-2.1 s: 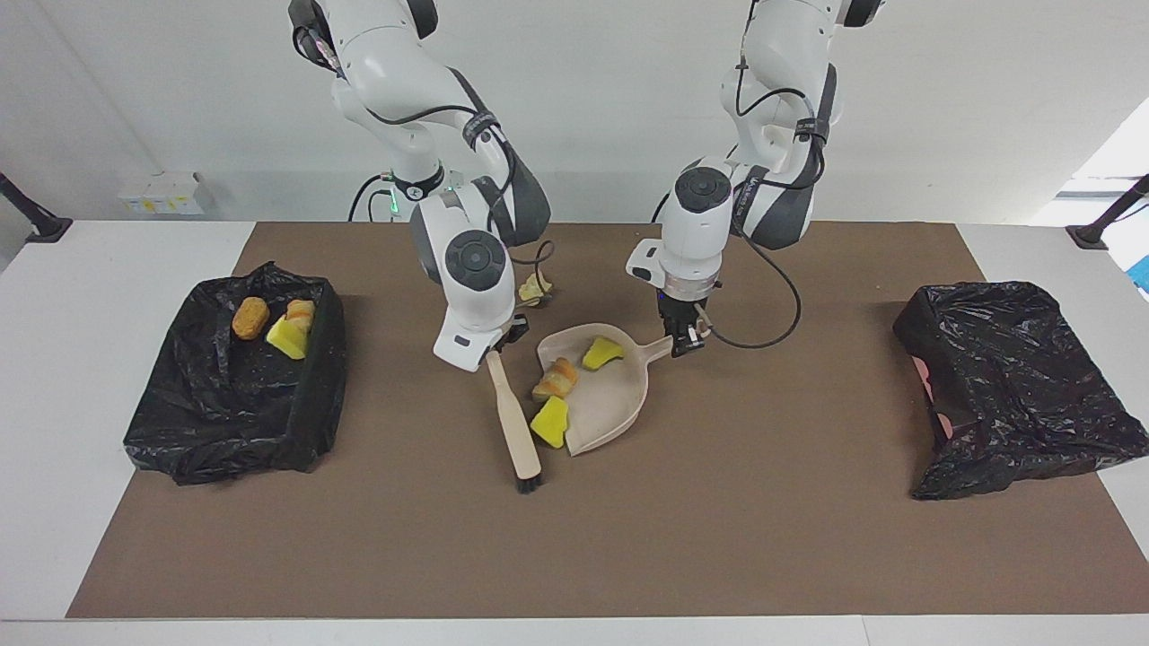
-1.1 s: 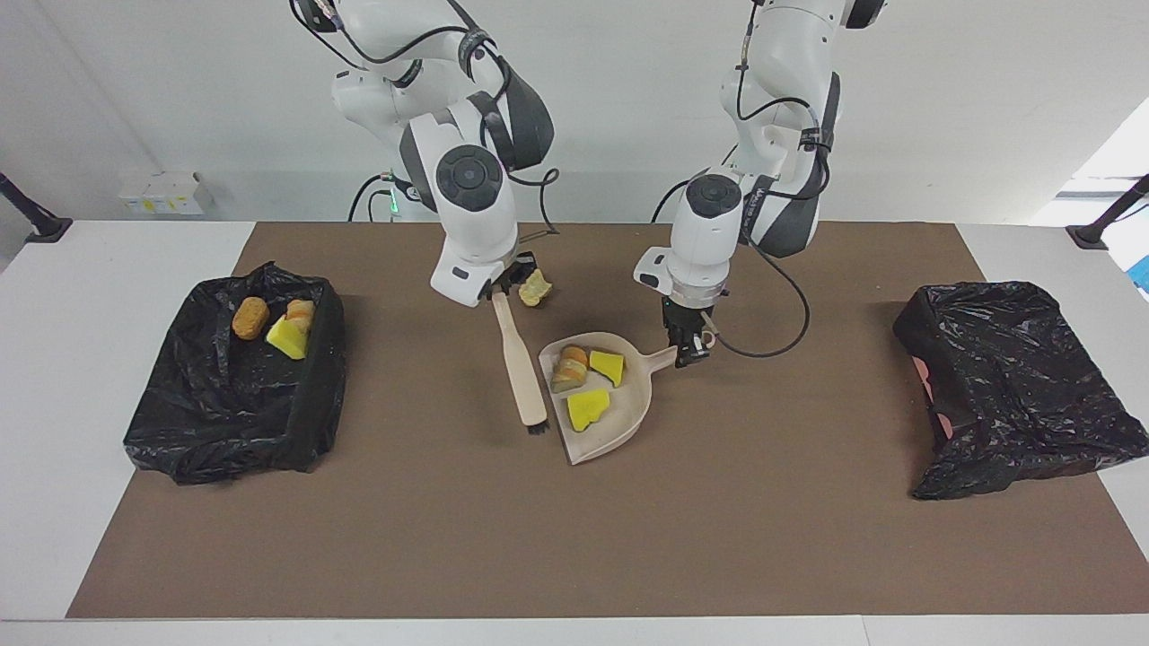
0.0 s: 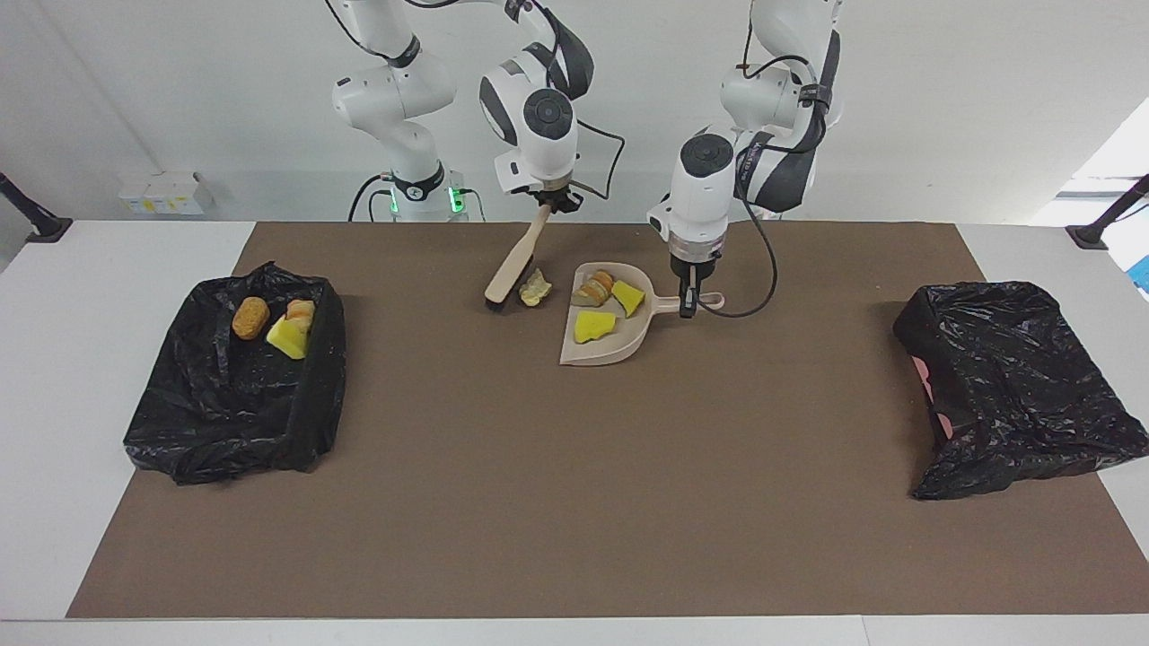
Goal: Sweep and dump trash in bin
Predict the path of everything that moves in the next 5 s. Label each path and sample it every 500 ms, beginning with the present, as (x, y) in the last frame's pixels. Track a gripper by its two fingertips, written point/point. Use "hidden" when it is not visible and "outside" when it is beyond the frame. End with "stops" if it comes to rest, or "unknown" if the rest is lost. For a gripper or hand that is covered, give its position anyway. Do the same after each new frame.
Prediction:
beige hand brush: (515, 258) (539, 276) (578, 294) (589, 294) (594, 292) (597, 282) (602, 269) stops
beige dustpan: (612, 314) (612, 314) (611, 316) (641, 359) (646, 370) (667, 379) (747, 380) (842, 358) (917, 342) (1037, 323) (1068, 340)
large yellow sponge piece: (594, 325) (594, 325) (611, 340) (648, 386) (657, 397) (682, 409) (766, 413) (863, 392) (941, 373) (1069, 347) (1088, 369)
small yellow sponge wedge: (628, 296) (628, 298) (632, 302) (655, 339) (659, 350) (683, 359) (761, 357) (854, 339) (928, 322) (1046, 296) (1071, 314)
golden bread roll: (594, 287) (594, 287) (609, 295) (628, 334) (632, 343) (653, 351) (730, 347) (820, 328) (893, 311) (1007, 292) (1026, 316)
pale crumpled food scrap: (533, 287) (551, 294) (593, 314) (609, 339) (609, 357) (631, 366) (709, 363) (802, 344) (877, 328) (985, 314) (970, 342)
robot's left gripper: (686, 304)/(685, 317) (686, 307)/(685, 319) (692, 320)/(692, 331) (714, 342)/(718, 355) (719, 352)/(723, 365) (752, 362)/(757, 376) (828, 359)/(836, 375) (947, 338)/(956, 354) (1064, 294)/(1077, 308) outside outside
robot's right gripper: (542, 204)/(552, 209) (570, 229)/(581, 233) (603, 244)/(615, 246) (600, 233)/(612, 235) (599, 231)/(612, 232) (594, 220)/(607, 220) stops

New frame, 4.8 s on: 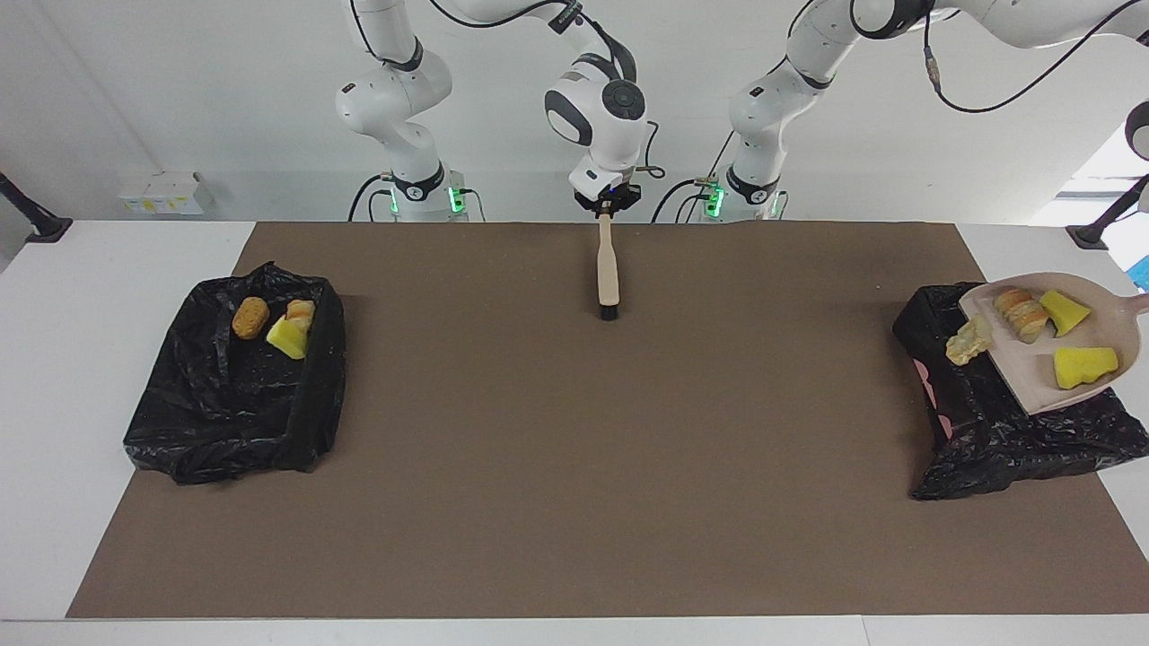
beige dustpan: (1056, 339) (1093, 341) (1109, 327) (1081, 330) (1008, 349) (887, 381) (812, 394) (723, 379) (650, 402) (625, 419) (619, 423)
large yellow sponge piece: (1084, 366) (1097, 375) (1057, 391) stops
small yellow sponge wedge: (1065, 312) (1084, 319) (1031, 341) (1031, 341) hidden (1031, 341) stops
golden bread roll: (1022, 312) (1036, 325) (998, 343) (998, 343) hidden (998, 343) stops
robot's left gripper: outside outside outside outside (1046, 289)/(1062, 303) (952, 306)/(970, 317) (842, 307)/(862, 313) (728, 292)/(747, 295) (645, 313)/(662, 315) (618, 343)/(634, 344) (609, 349)/(626, 350)
robot's right gripper: (598, 216)/(609, 216) (594, 217)/(614, 217) (595, 227)/(626, 227) (557, 256)/(602, 261) (476, 284)/(524, 295) (366, 249)/(425, 260) (336, 228)/(397, 242) (314, 220)/(374, 235) (291, 215)/(350, 231) (272, 202)/(333, 214) (282, 202)/(343, 212)

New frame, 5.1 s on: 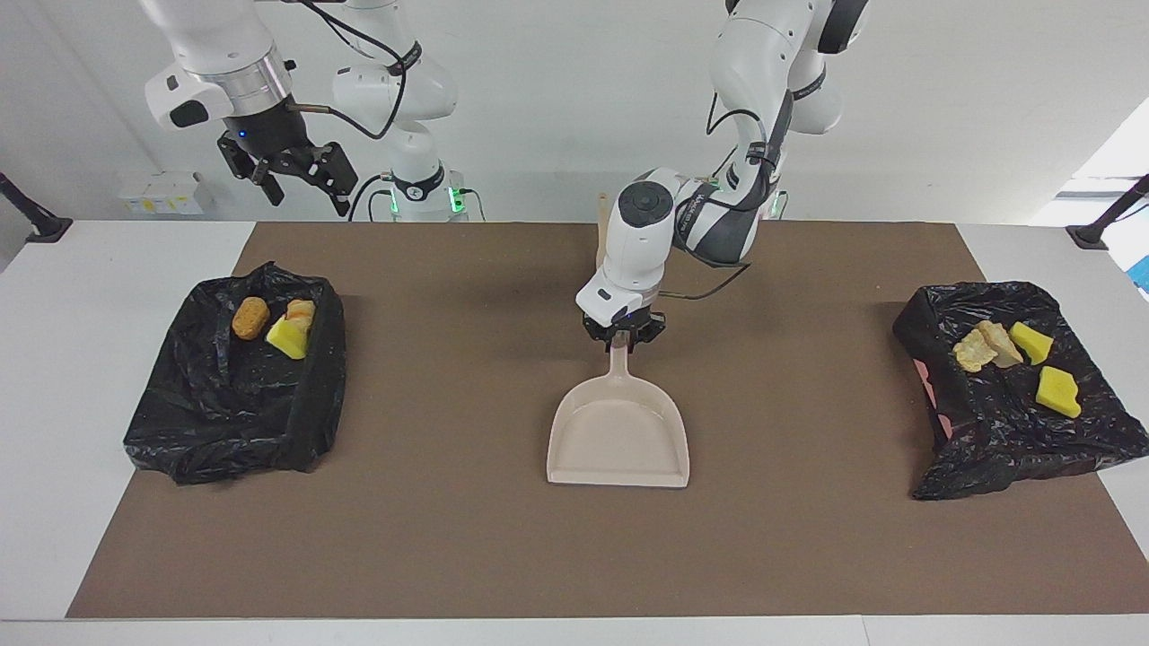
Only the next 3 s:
robot's left gripper: (606, 348)/(634, 349) (644, 346)/(695, 342) (734, 366)/(785, 357) (828, 337)/(886, 336) (866, 299)/(926, 298) (882, 256)/(945, 257) (881, 254)/(945, 255)

